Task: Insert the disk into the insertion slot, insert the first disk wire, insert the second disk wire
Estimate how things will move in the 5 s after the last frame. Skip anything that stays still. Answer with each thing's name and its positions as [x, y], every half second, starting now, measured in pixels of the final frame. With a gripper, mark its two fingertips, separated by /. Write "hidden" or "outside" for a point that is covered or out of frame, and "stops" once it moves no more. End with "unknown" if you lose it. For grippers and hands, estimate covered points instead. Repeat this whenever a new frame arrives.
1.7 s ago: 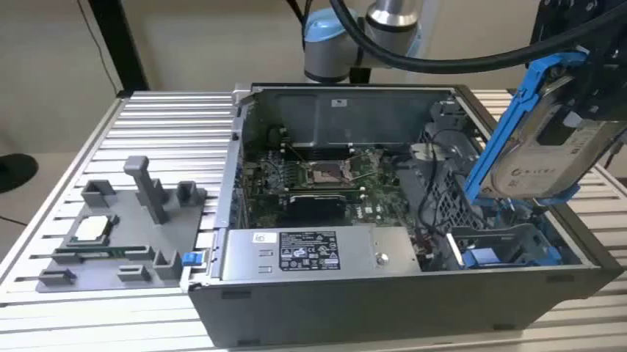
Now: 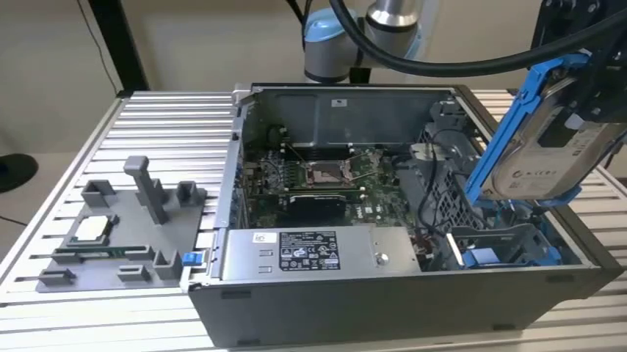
hard disk in blue caddy: [551, 137] [553, 140] [555, 143] [557, 146] [558, 150] [558, 155] [558, 160] [558, 164] [558, 168] stops
gripper: [543, 135]/[543, 135] [543, 135]/[543, 135] [544, 137]/[544, 137] [549, 146]/[549, 146] [550, 151]/[550, 151] [552, 155]/[552, 155] [552, 159]/[552, 159] [550, 163]/[550, 163] [548, 167]/[548, 167] stops

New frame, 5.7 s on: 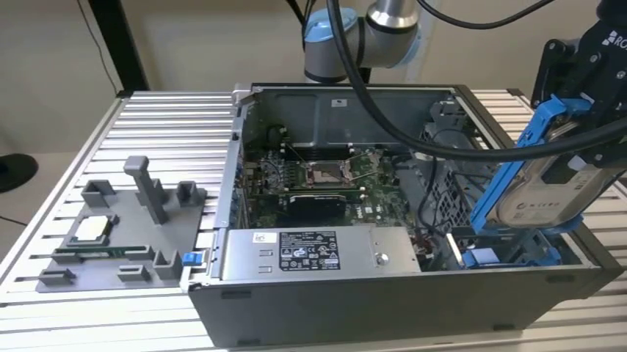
hard disk in blue caddy: [556, 171] [555, 173] [554, 175] [552, 177] [551, 179] [549, 181] [547, 183] stops
gripper: [546, 170]/[546, 170] [545, 170]/[545, 170] [543, 173]/[543, 173] [541, 176]/[541, 176] [539, 179]/[539, 179] [537, 181]/[537, 181] stops

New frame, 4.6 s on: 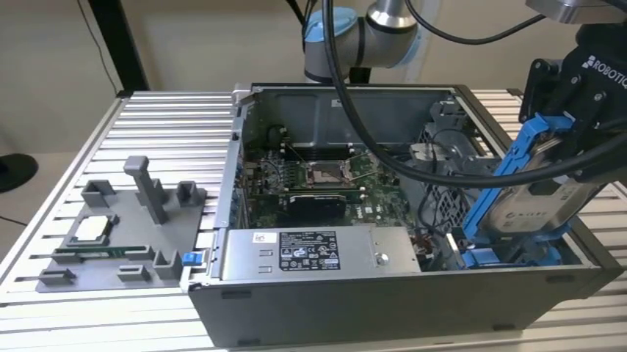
hard disk in blue caddy: [544, 184] [543, 185] [541, 187] [539, 191] [538, 192] [537, 193] [536, 194] [534, 197] [532, 199] [529, 202] [526, 207]
gripper: [533, 181]/[533, 181] [533, 182]/[533, 182] [531, 184]/[531, 184] [529, 188]/[529, 188] [528, 189]/[528, 189] [527, 188]/[527, 188] [525, 188]/[525, 188] [523, 187]/[523, 187] [522, 190]/[522, 190] [519, 195]/[519, 195] [516, 198]/[516, 198]

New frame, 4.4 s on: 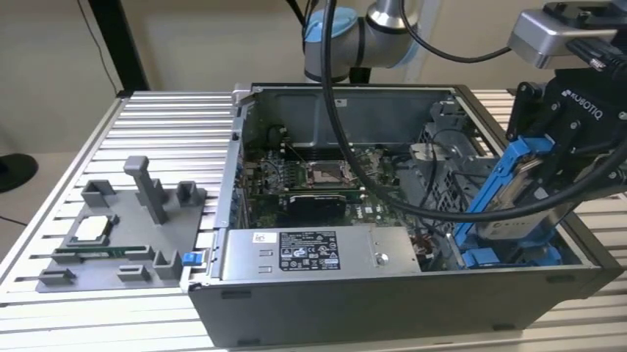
hard disk in blue caddy: [530, 201] [527, 206] [524, 210] [521, 215] [518, 219] [516, 223] [512, 228] [505, 238] [496, 253] [489, 266] [489, 266]
gripper: [519, 194]/[519, 194] [517, 197]/[517, 197] [513, 202]/[513, 202] [509, 207]/[509, 207] [506, 213]/[506, 213] [502, 218]/[502, 218] [502, 218]/[502, 218] [502, 218]/[502, 218] [490, 183]/[529, 245] [490, 182]/[529, 244] [497, 170]/[539, 232]

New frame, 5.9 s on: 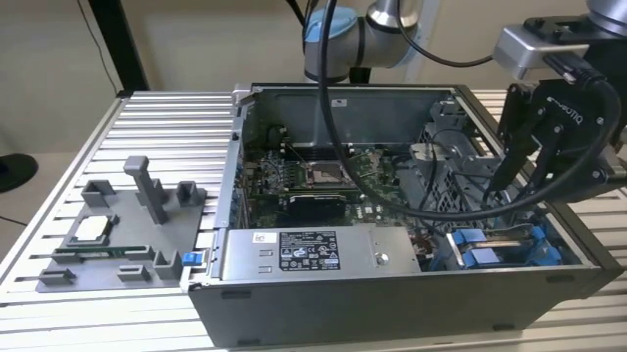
gripper: [498, 160]/[541, 220] [493, 152]/[533, 209] [494, 153]/[534, 209] [493, 152]/[533, 207] [493, 152]/[532, 207] stops

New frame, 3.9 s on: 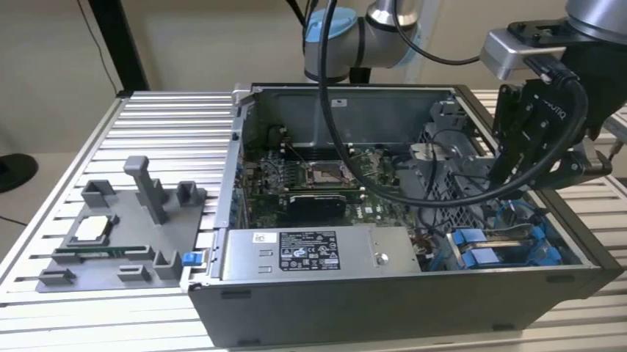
gripper: [492, 153]/[530, 208] [491, 153]/[530, 208] [490, 153]/[528, 207] [489, 152]/[527, 206] [489, 151]/[526, 205] [489, 151]/[526, 204] [501, 183]/[501, 183] [501, 183]/[501, 183] [501, 184]/[501, 184] [502, 187]/[502, 187] [505, 192]/[505, 192]

